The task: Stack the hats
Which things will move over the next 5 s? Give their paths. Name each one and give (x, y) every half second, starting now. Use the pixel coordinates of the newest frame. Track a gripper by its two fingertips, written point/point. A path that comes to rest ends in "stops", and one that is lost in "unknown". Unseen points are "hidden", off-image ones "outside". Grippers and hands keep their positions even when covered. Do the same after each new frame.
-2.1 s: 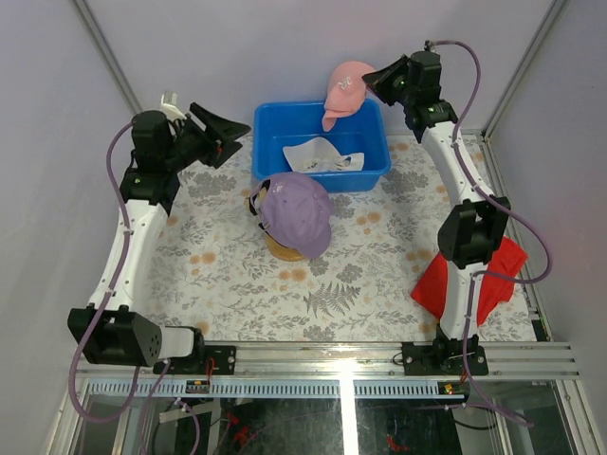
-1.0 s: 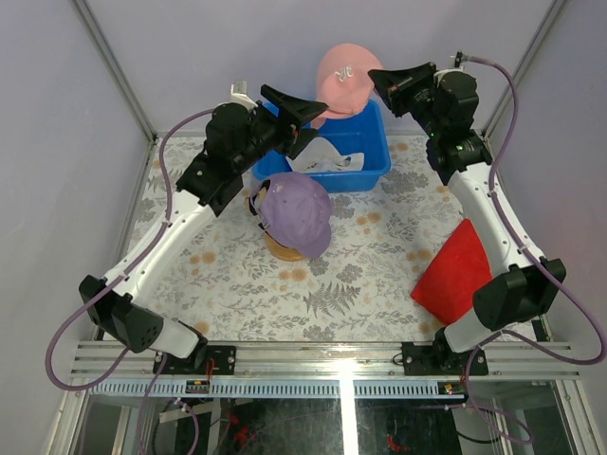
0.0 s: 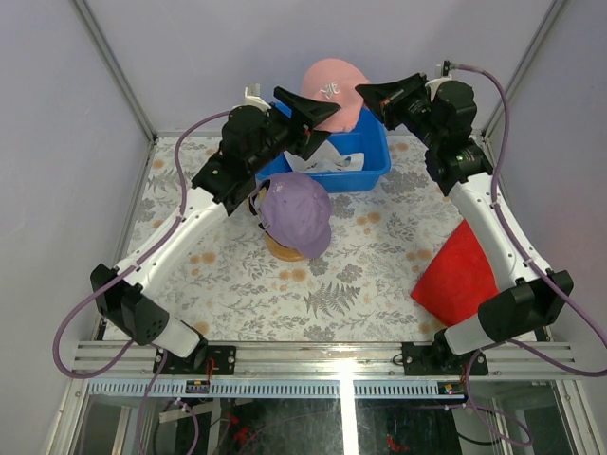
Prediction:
pink cap: (334, 95) (335, 108) (340, 125) (362, 151) (359, 164) (358, 165) (356, 167) (340, 166) (330, 156) (317, 109) (317, 97)
robot's left gripper: (327, 129)/(334, 105) (322, 114)/(323, 112) (326, 125)/(326, 124) (336, 141)/(335, 141) (332, 161)/(332, 160) (332, 161)/(332, 161) (325, 159)/(325, 158) (307, 142)/(307, 142) (304, 122)/(304, 121) (213, 117)/(217, 102) (229, 191)/(237, 178)
robot's right gripper: (358, 88)/(358, 88) (360, 95)/(360, 96) (369, 102)/(381, 106) (404, 103)/(413, 109) (403, 104)/(401, 113) (382, 125)/(380, 131) (378, 138)/(378, 139) (367, 151)/(367, 151) (364, 148)/(364, 149) (362, 105)/(361, 106) (362, 93)/(362, 94)

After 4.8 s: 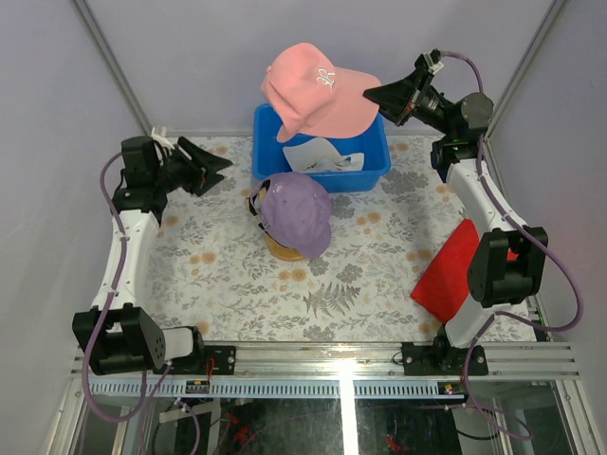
pink cap: (317, 94) (317, 102) (317, 104) (293, 124) (276, 158) (275, 185) (287, 197) (296, 201) (300, 203) (303, 206) (303, 209)
robot's left gripper: (224, 174)/(231, 161) (247, 204)/(258, 192) (248, 207)/(258, 197) (258, 215)/(262, 211) (261, 227)/(263, 225) (263, 227)/(265, 225) (264, 227)/(265, 225) (265, 228)/(267, 227) (266, 228)/(268, 227) (266, 227)/(268, 226) (258, 225)/(259, 224)
robot's right gripper: (363, 93)/(363, 94) (361, 99)/(361, 101) (361, 101)/(361, 103) (350, 111)/(350, 113) (313, 149)/(313, 150) (315, 183)/(315, 184) (320, 188)/(321, 189) (340, 200)/(340, 201) (337, 203)/(337, 204) (347, 202)/(347, 203) (348, 208)/(349, 209)

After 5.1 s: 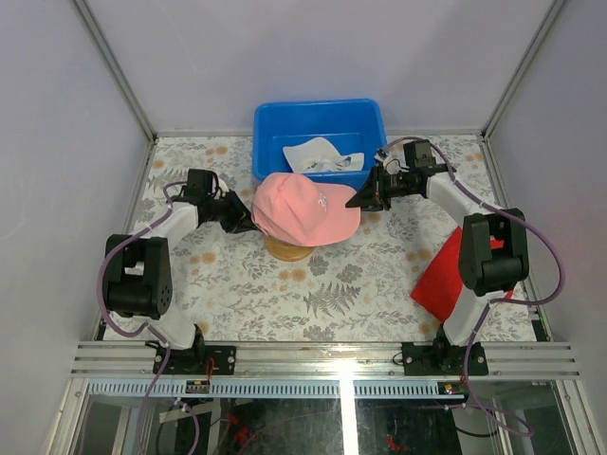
robot's left gripper: (258, 226)/(260, 224) (251, 223)/(252, 221) (241, 228)/(249, 212) (238, 224)/(243, 212) (238, 212)/(241, 204) (250, 213)/(253, 206) (258, 214)/(259, 212) (258, 221)/(258, 221) (258, 231)/(259, 230) (253, 227)/(254, 226) (250, 220)/(252, 216)
robot's right gripper: (348, 208)/(348, 209) (349, 207)/(349, 208) (348, 207)/(349, 208) (348, 207)/(349, 208) (348, 207)/(349, 208) (348, 207)/(348, 208) (348, 207)/(348, 208) (347, 208)/(348, 209) (346, 207)/(346, 208) (350, 206)/(360, 215) (354, 195)/(366, 203)

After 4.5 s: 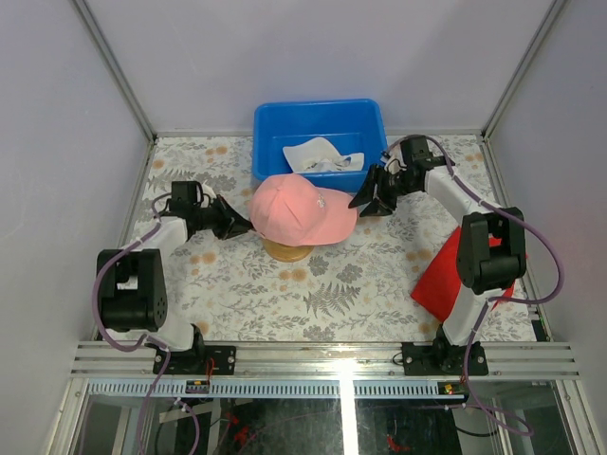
white cap: (321, 157) (321, 157) (321, 157) (321, 157) (321, 157) (321, 157) (321, 157) (328, 155) (340, 149) (344, 135) (340, 92)
robot's left gripper: (253, 227)/(254, 226) (250, 220)/(253, 216) (243, 216)/(247, 206) (241, 204)/(244, 191) (221, 186)/(228, 169) (217, 183)/(225, 166) (216, 182)/(225, 164) (215, 185)/(224, 167) (215, 190)/(224, 173) (210, 147)/(220, 130) (238, 140)/(233, 116)
robot's right gripper: (350, 206)/(361, 214) (354, 195)/(366, 203) (354, 186)/(366, 194) (351, 171)/(363, 178) (331, 146)/(354, 153) (319, 160)/(342, 164) (316, 161)/(341, 165) (328, 164)/(350, 166) (353, 166)/(353, 166) (354, 138)/(354, 138) (349, 104)/(349, 104)

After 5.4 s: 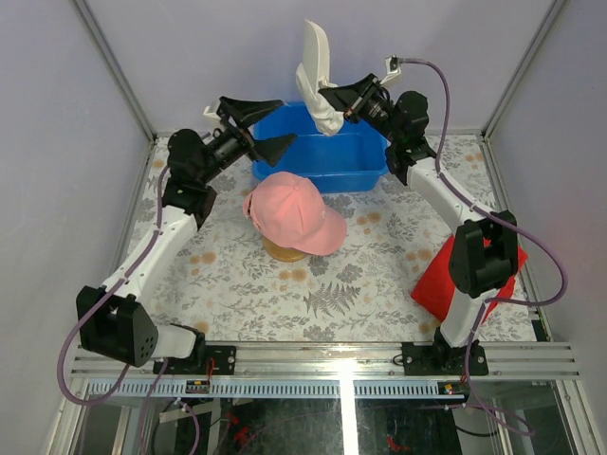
white cap: (318, 81) (317, 86) (313, 98) (313, 111) (291, 116) (282, 97) (290, 123) (302, 130) (306, 131) (307, 138) (308, 115)
robot's left gripper: (293, 129)/(278, 98) (305, 125)/(286, 93) (320, 128)/(303, 96) (317, 116)/(315, 112) (277, 98)/(277, 97) (280, 90)/(280, 90) (299, 128)/(299, 128) (298, 138)/(299, 138) (308, 143)/(308, 143) (265, 136)/(280, 134) (214, 162)/(228, 149)
robot's right gripper: (320, 92)/(320, 92) (321, 97)/(321, 97) (316, 110)/(316, 110) (315, 119)/(315, 119) (318, 133)/(329, 130) (354, 84)/(362, 90) (341, 84)/(347, 92) (339, 98)/(344, 107) (339, 105)/(340, 108) (338, 116)/(338, 116) (351, 91)/(351, 91)

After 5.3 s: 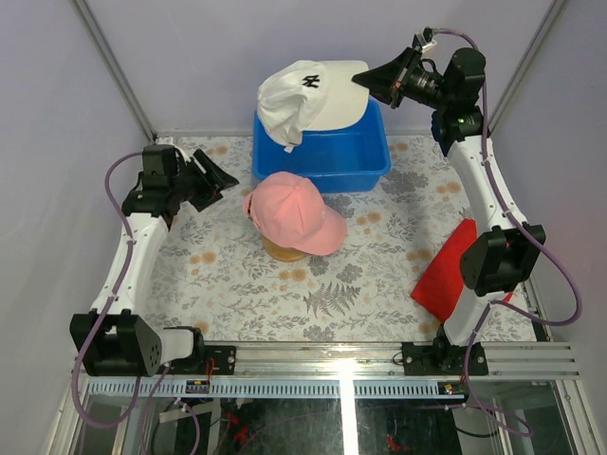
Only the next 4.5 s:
white cap: (309, 100) (311, 95) (310, 99) (277, 132) (263, 156) (259, 177) (276, 189) (290, 198) (296, 204) (302, 207)
robot's left gripper: (223, 194)/(236, 181) (233, 205)/(246, 193) (245, 207)/(255, 199) (255, 216)/(257, 215) (255, 220)/(256, 219) stops
robot's right gripper: (354, 79)/(354, 79) (356, 73)/(356, 73) (356, 74)/(356, 74) (321, 112)/(321, 112) (306, 142)/(306, 142) (296, 151)/(296, 151) (323, 180)/(323, 180) (334, 191)/(334, 191) (344, 201)/(344, 201) (348, 206)/(348, 206)

